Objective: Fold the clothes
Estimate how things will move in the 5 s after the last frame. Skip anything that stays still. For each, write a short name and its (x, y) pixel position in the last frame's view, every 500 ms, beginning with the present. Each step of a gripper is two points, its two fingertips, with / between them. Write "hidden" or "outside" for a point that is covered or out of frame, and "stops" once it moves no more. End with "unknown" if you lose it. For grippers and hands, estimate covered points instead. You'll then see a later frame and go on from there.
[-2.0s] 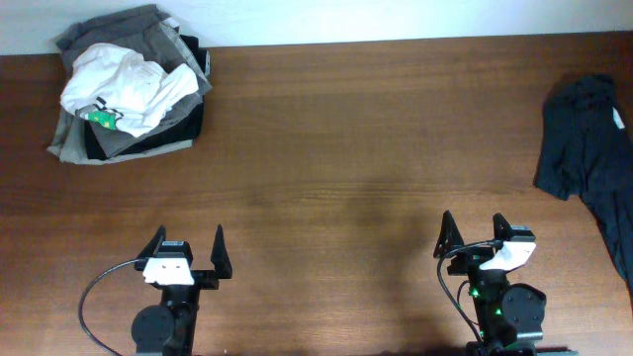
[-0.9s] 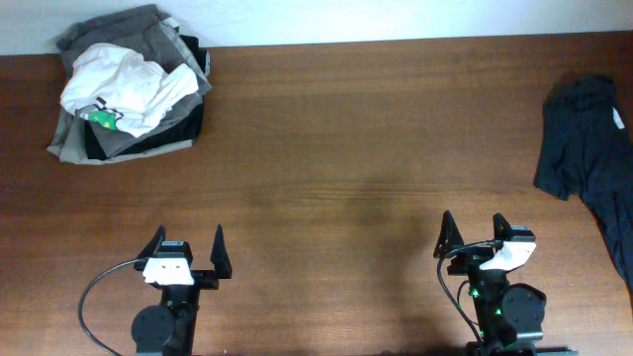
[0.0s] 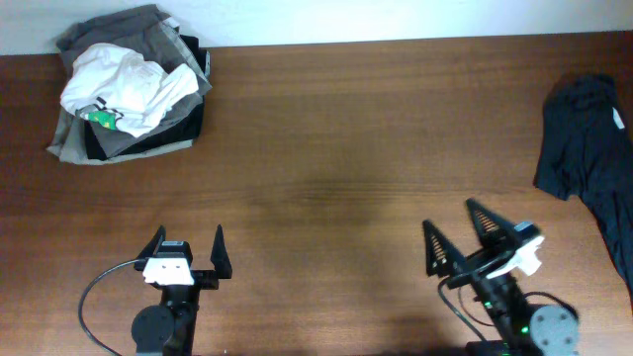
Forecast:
dark green Nike T-shirt: (596, 163) (596, 163) (596, 163) (596, 163) (596, 163) (575, 173) (523, 198) (468, 208) (409, 197) (374, 190) (374, 190)
robot's right gripper: (427, 222)/(467, 201) (513, 120)/(574, 133) (534, 135)/(583, 148) (534, 164)/(562, 175) (530, 175)/(551, 183) (546, 175)/(546, 175) (481, 136)/(481, 136) (286, 171)/(289, 170) (297, 145)/(344, 134) (351, 169)/(384, 164) (345, 191)/(366, 191)

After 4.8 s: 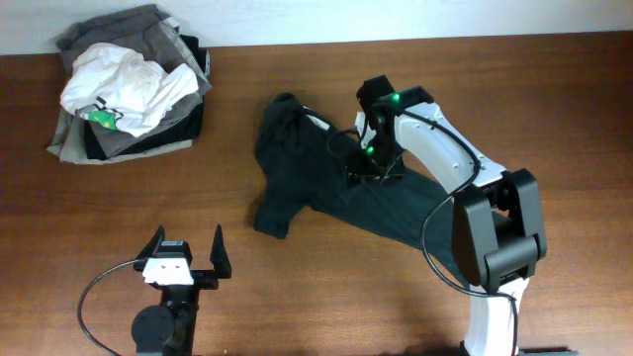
robot's left gripper: (161, 229)/(214, 227) (161, 229)/(214, 227) (161, 229)/(214, 227) (161, 229)/(214, 227) (161, 229)/(214, 227) (161, 229)/(214, 227) (161, 229)/(214, 227) (172, 224)/(225, 228) (199, 209)/(250, 230) (255, 152)/(287, 182) (241, 204)/(283, 212)
robot's right gripper: (349, 186)/(372, 185) (337, 190)/(359, 192) (333, 195)/(355, 195) (337, 193)/(357, 193) (337, 196)/(353, 195) (349, 191)/(350, 191) (401, 64)/(402, 64) (506, 50)/(554, 67) (499, 67)/(556, 89) (488, 99)/(552, 117) (471, 169)/(532, 185)

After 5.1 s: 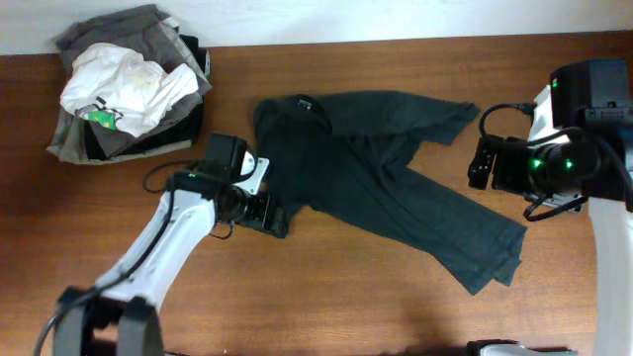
dark green Nike T-shirt: (378, 178) (378, 178) (360, 182) (330, 188) (324, 189) (324, 189) (326, 188) (332, 184) (348, 179) (352, 178) (353, 178)
robot's left gripper: (241, 209)/(283, 216) (252, 226)/(272, 229) (252, 229)/(252, 229) (198, 226)/(198, 226) (190, 226)/(190, 226) (191, 226)/(191, 226) (191, 226)/(191, 226) (192, 226)/(192, 226) stops
robot's right gripper: (470, 171)/(531, 187) (452, 210)/(506, 227) (408, 233)/(447, 248) (414, 255)/(452, 268) (405, 292)/(442, 300) (403, 295)/(432, 303) (417, 303)/(417, 303) (434, 252)/(435, 252) (497, 144)/(525, 159) (472, 189)/(522, 211) (445, 235)/(483, 252)

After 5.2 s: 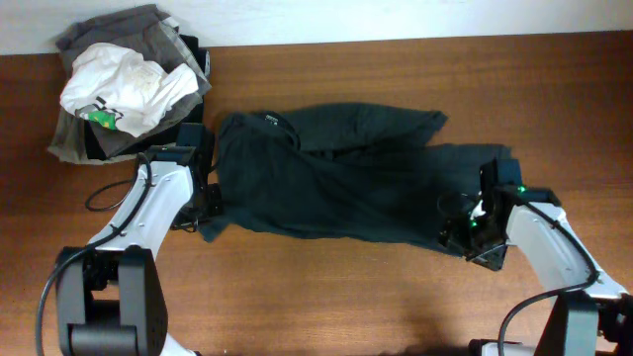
dark green Nike T-shirt: (354, 178) (354, 178) (354, 178) (343, 185) (332, 192) (321, 200) (386, 141) (386, 32) (387, 81) (388, 131) (393, 169)
robot's left gripper: (196, 223)/(196, 223) (197, 223)/(197, 223) (197, 223)/(197, 223) (198, 223)/(198, 223) (187, 175)/(187, 175) (128, 144)/(128, 144) (211, 30)/(211, 30) outside (230, 131)/(230, 131) (227, 194)/(227, 194) (257, 268)/(257, 268)
robot's right gripper: (441, 244)/(472, 259) (444, 241)/(467, 253) (450, 247)/(465, 255) (455, 253)/(455, 253) (492, 189)/(492, 190) (584, 140)/(584, 140) (542, 22)/(543, 22) outside (554, 127)/(554, 127) (574, 193)/(574, 193) (578, 226)/(578, 226)

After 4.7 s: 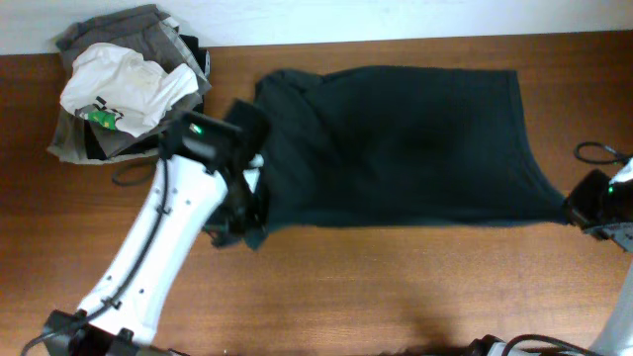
dark green Nike T-shirt: (392, 150) (393, 182) (394, 200) (394, 202) (394, 204) (394, 205) (394, 205) (394, 205) (397, 211) (408, 223) (408, 223)
robot's left gripper: (242, 232)/(242, 232) (250, 277)/(250, 277) (242, 304)/(256, 304) (255, 261)/(282, 260) (268, 254)/(281, 254) (269, 277)/(269, 277) (269, 290)/(269, 290) (267, 299)/(267, 299) (260, 318)/(260, 318) (246, 315)/(246, 315) (252, 150)/(291, 150)
robot's right gripper: (577, 220)/(577, 221) (581, 231)/(581, 231) (592, 238)/(592, 238) (576, 252)/(578, 253) (538, 211)/(574, 248) (512, 199)/(512, 199) (520, 206)/(520, 206) (527, 206)/(527, 206) (538, 199)/(538, 199) (558, 201)/(559, 201) (562, 120)/(585, 147)

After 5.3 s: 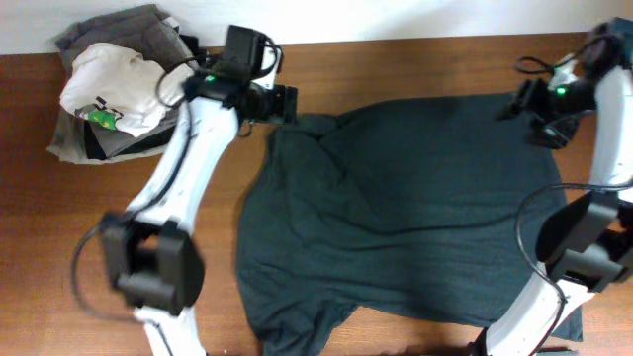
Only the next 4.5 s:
robot's left gripper: (253, 103)/(291, 107) (288, 123)/(316, 135) (294, 130)/(294, 130) (272, 112)/(308, 123) (287, 127)/(311, 137) (287, 115)/(290, 116) (260, 116)/(301, 130) (228, 128)/(245, 129) (260, 127)/(279, 126) (277, 135)/(277, 135)
robot's right gripper: (496, 118)/(523, 139) (445, 129)/(477, 140) (435, 136)/(466, 146) (418, 176)/(445, 185) (418, 177)/(445, 185) (432, 182)/(432, 182) (435, 179)/(442, 182) (437, 184)/(445, 187) (437, 184)/(445, 187) (442, 158)/(450, 161)

